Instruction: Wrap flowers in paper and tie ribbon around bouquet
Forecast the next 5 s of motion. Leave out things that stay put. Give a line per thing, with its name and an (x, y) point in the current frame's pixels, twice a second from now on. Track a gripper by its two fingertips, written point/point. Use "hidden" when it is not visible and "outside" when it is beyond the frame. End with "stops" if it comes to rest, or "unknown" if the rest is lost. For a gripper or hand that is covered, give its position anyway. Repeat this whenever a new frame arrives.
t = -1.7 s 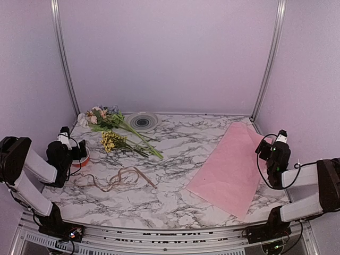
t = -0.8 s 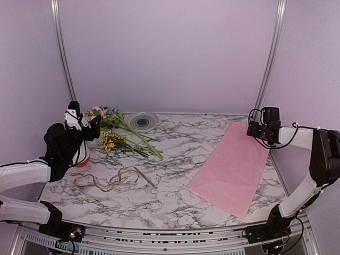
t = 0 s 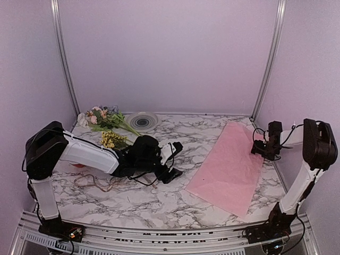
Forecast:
pink wrapping paper: (231, 170) (220, 169) (209, 167) (198, 166) (196, 163) (195, 160) (201, 159) (206, 162) (210, 165) stops
robot's left gripper: (171, 159)/(181, 174) (168, 172)/(176, 187) (165, 171)/(173, 186) (164, 171)/(172, 186) (160, 164)/(168, 180) (175, 171)/(180, 197) (169, 172)/(175, 196) (165, 163)/(176, 185) (169, 159)/(175, 168) (170, 155)/(171, 155) (161, 159)/(161, 159)
robot's right gripper: (251, 151)/(263, 156) (210, 145)/(219, 147) (214, 161)/(221, 163) (213, 162)/(216, 164) (214, 161)/(214, 161) (211, 145)/(211, 145) (211, 127)/(211, 127) (210, 118)/(210, 118) (210, 118)/(210, 118) (207, 106)/(211, 109) (222, 116)/(231, 119)

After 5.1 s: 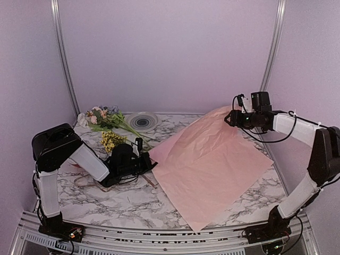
pink wrapping paper: (210, 166) (201, 166) (197, 159) (200, 160) (203, 161) stops
yellow flower bunch: (120, 143) (120, 143) (120, 143) (120, 143) (120, 143) (120, 143) (120, 143) (119, 143) (116, 141) (125, 127) (134, 113)
robot's left gripper: (160, 160)/(160, 160) (155, 164)/(155, 164) (157, 160)/(157, 159) (142, 161)/(152, 153) (121, 143)/(134, 139) (114, 142)/(129, 141) (100, 130)/(114, 123) (104, 142)/(116, 135) (105, 134)/(105, 134) (99, 108)/(100, 108) (125, 97)/(125, 97)
robot's right gripper: (225, 119)/(234, 122) (220, 119)/(229, 122) (225, 134)/(236, 135) (239, 157)/(251, 158) (249, 154)/(261, 157) (239, 140)/(251, 141) (214, 136)/(226, 134) (213, 137)/(224, 135) (212, 137)/(224, 136) (190, 136)/(199, 131) (141, 144)/(150, 131)

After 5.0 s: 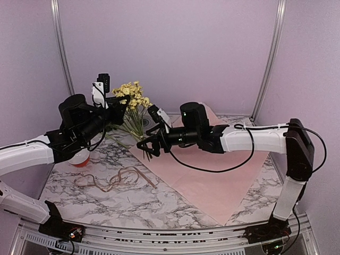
yellow flower bunch: (135, 112) (171, 109) (199, 129) (204, 141) stops
white flower stem: (107, 134) (107, 134) (107, 134) (107, 134) (107, 134) (107, 134) (101, 139) (100, 127) (112, 106) (138, 91) (153, 93)
tan ribbon: (115, 180) (115, 180) (115, 180) (115, 180) (115, 180) (115, 180) (98, 191) (90, 197) stops
robot's left gripper: (129, 97)/(129, 97) (123, 104)/(143, 106) (112, 121)/(132, 120) (107, 125)/(126, 120) (104, 132)/(120, 125) (101, 141)/(114, 137) (100, 145)/(100, 145) (98, 143)/(99, 143) (114, 108)/(114, 108) (143, 101)/(144, 101) (146, 109)/(157, 106)
robot's right gripper: (138, 145)/(147, 134) (159, 137)/(159, 136) (207, 155)/(207, 155) (208, 157)/(216, 157) (210, 149)/(219, 148) (209, 150)/(218, 149) (211, 145)/(220, 144) (210, 145)/(219, 143) (177, 139)/(183, 133) (146, 137)/(151, 128) (157, 129)/(157, 129)

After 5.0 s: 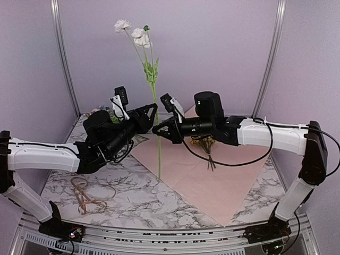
white flower stem: (150, 90) (188, 125) (190, 134) (192, 142) (193, 148) stops
peach flower stem: (126, 131) (126, 131) (124, 133) (122, 134) (122, 127) (124, 107) (126, 89) (131, 86) (136, 84) (127, 96) (126, 126)
blue flower stem: (130, 130) (130, 130) (129, 131) (127, 133) (127, 125) (128, 101) (130, 80) (134, 78) (138, 76) (129, 88) (122, 123)
pale pink rose stem: (104, 126) (104, 126) (104, 126) (104, 126) (103, 127) (98, 130) (95, 132) stops
robot's left gripper: (148, 108)/(156, 106) (122, 120)/(144, 115) (116, 128)/(132, 123) (124, 139)/(134, 135) (119, 143)/(120, 142) (108, 118)/(109, 118) (138, 105)/(138, 105) (148, 107)/(148, 107) (147, 105)/(147, 105) (137, 117)/(138, 117) (124, 141)/(125, 141)
robot's right gripper: (154, 130)/(155, 130) (195, 148)/(196, 148) (201, 157)/(203, 156) (200, 157)/(203, 156) (201, 154)/(203, 153) (197, 146)/(200, 144) (150, 131)/(155, 123) (141, 131)/(143, 127) (140, 130)/(142, 128) (134, 138)/(135, 138) (126, 159)/(127, 159)

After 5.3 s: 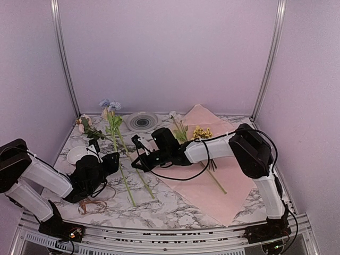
peach flower stem: (126, 148) (131, 138) (143, 132) (140, 134) (166, 128) (192, 122) (217, 117) (216, 133) (215, 142) stops
blue flower stem: (117, 147) (123, 138) (136, 129) (131, 132) (124, 131) (117, 130) (109, 130) (109, 130) (113, 124) (120, 109) (123, 103)
robot's left gripper: (116, 155)/(119, 154) (115, 144)/(115, 144) (120, 142)/(131, 139) (134, 154)/(140, 151) (137, 142)/(137, 142) (124, 132)/(124, 132) (120, 147)/(121, 147) (120, 148)/(120, 148) (125, 145)/(125, 145) (140, 132)/(140, 132) (139, 132)/(142, 130)
robot's right gripper: (133, 166)/(133, 166) (141, 158)/(141, 158) (147, 152)/(148, 152) (145, 153)/(146, 153) (149, 154)/(149, 154) (169, 130)/(169, 130) (221, 141)/(221, 141) (218, 158)/(220, 158) (207, 145)/(217, 143) (140, 156)/(147, 148) (142, 156)/(142, 155)

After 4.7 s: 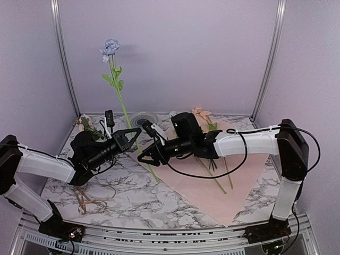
blue flower stem: (123, 103) (133, 108) (159, 121) (185, 135) (196, 141) stops
pale pink rose stem: (95, 132) (95, 132) (95, 132) (95, 132) (95, 132) (95, 132) (96, 133) (104, 134) (118, 115) (131, 95) (166, 88)
robot's left gripper: (141, 131)/(141, 130) (134, 137)/(141, 132) (129, 144)/(140, 139) (128, 145)/(139, 140) (114, 137)/(129, 129) (106, 144)/(121, 140) (106, 143)/(110, 141) (103, 147)/(103, 147) (113, 110)/(114, 110) (138, 108)/(138, 108) (134, 114)/(148, 110)
robot's right gripper: (139, 159)/(143, 154) (163, 144)/(163, 144) (208, 158)/(208, 158) (214, 164)/(215, 164) (212, 165)/(219, 162) (213, 164)/(219, 161) (214, 162)/(220, 159) (214, 159)/(221, 157) (181, 140)/(187, 135) (134, 140)/(138, 131) (160, 128)/(160, 127)

